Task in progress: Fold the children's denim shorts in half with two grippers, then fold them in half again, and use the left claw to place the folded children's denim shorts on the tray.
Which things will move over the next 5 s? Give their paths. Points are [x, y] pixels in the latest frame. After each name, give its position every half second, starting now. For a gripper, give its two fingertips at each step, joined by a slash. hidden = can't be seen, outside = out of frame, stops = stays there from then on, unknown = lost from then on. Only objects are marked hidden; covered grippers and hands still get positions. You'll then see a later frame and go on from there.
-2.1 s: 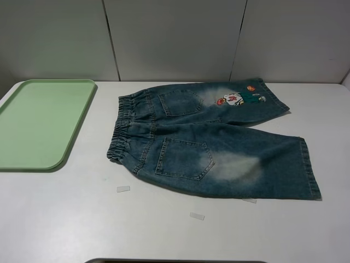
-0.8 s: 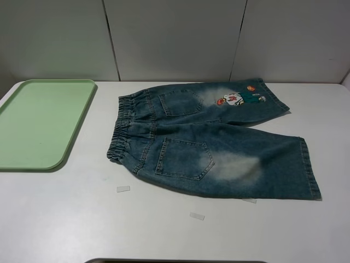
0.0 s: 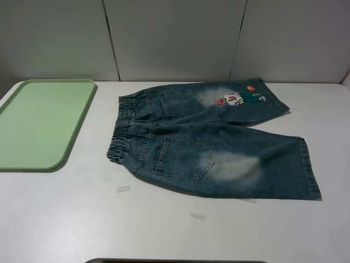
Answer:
left gripper: outside outside outside outside outside outside [31, 112]/[14, 62] [70, 113]/[50, 58] [95, 146]/[88, 98] [103, 153]/[95, 111] [101, 160]/[100, 117]
right gripper: outside outside outside outside outside outside [318, 166]/[340, 123] [297, 160]/[317, 109] [288, 163]/[297, 117] [282, 158]/[289, 117] [285, 188]/[286, 149]

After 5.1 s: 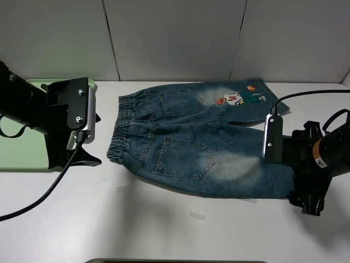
left gripper: [101, 162]/[101, 119] [102, 158]/[100, 115] [105, 157]/[102, 115] [111, 162]/[108, 125] [114, 167]/[112, 132] [114, 167]/[112, 132] [116, 167]/[114, 133] [119, 168]/[117, 136] [121, 169]/[121, 138] [124, 169]/[125, 140] [131, 164]/[130, 139]
right gripper: [285, 196]/[285, 156] [282, 202]/[280, 163] [279, 207]/[277, 168] [278, 206]/[275, 170] [289, 196]/[286, 168] [293, 185]/[291, 172] [295, 180]/[294, 174] stops

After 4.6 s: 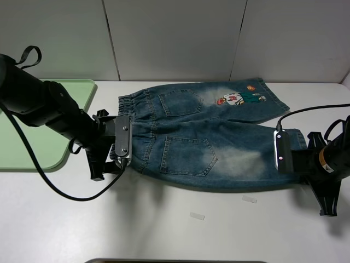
blue denim shorts: [209, 136] [210, 136] [211, 136] [210, 137] [209, 138] [211, 132] [208, 121] [198, 116] [194, 111] [190, 104] [188, 103]
left gripper: [125, 169]/[126, 140] [134, 162]/[131, 139] [137, 160]/[136, 147] [138, 164]/[138, 155] [139, 168]/[139, 164] [132, 155]/[133, 151] [120, 141]/[122, 138] [103, 119]/[105, 116] [105, 117]/[106, 114] [106, 112]/[107, 109] [103, 111]/[104, 107]
right gripper: [296, 180]/[295, 175] [296, 180]/[295, 175] [296, 180]/[295, 175] [298, 176]/[297, 171] [300, 172]/[300, 167] [307, 153]/[307, 148] [297, 124]/[297, 119] [272, 108]/[273, 104] [262, 96]/[262, 92] [254, 85]/[255, 81] [252, 88]/[252, 84]

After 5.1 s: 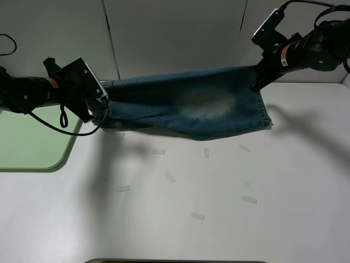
blue denim shorts: [188, 104] [196, 109] stops
left gripper: [102, 111]/[103, 108] [93, 107]/[93, 91] [87, 76]/[87, 56] [69, 32]/[72, 7] outside outside outside outside outside outside outside
right gripper: [251, 89]/[252, 85] [262, 78]/[263, 59] [264, 51]/[259, 34] [265, 24]/[254, 5] outside outside outside [272, 1]/[317, 0] [267, 9]/[324, 8] [245, 42]/[295, 45] [227, 65]/[269, 67]

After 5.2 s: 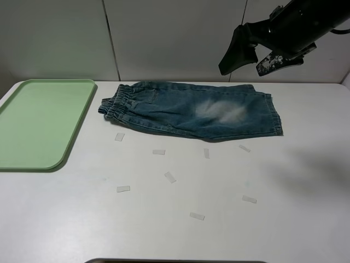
blue denim shorts: [194, 111] [194, 111] [194, 111] [194, 111] [198, 111] [207, 113] [215, 114] [228, 114] [198, 110] [187, 107] [182, 105]
right gripper: [221, 72]/[259, 73] [234, 66]/[265, 71] [231, 81]/[258, 83] [239, 93]/[266, 94] [248, 99]/[270, 100] [258, 99]/[272, 99] [268, 98]/[273, 99] [269, 93]/[273, 93] [206, 84]/[209, 85] [186, 72]/[189, 73] [174, 72]/[177, 73]

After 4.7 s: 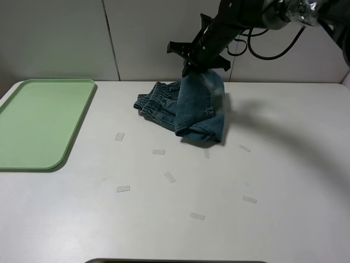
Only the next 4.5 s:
blue denim shorts: [186, 107] [180, 104] [179, 105] [179, 106] [179, 107] [179, 107] [178, 106] [173, 107] stops
right gripper: [183, 75]/[186, 76] [167, 70]/[170, 71] [166, 73]/[169, 74] [133, 70]/[162, 74] [126, 77]/[160, 79] [148, 87]/[178, 91] [158, 94]/[187, 99] [123, 86]/[157, 86] [116, 93]/[150, 88] [139, 78]/[173, 68]

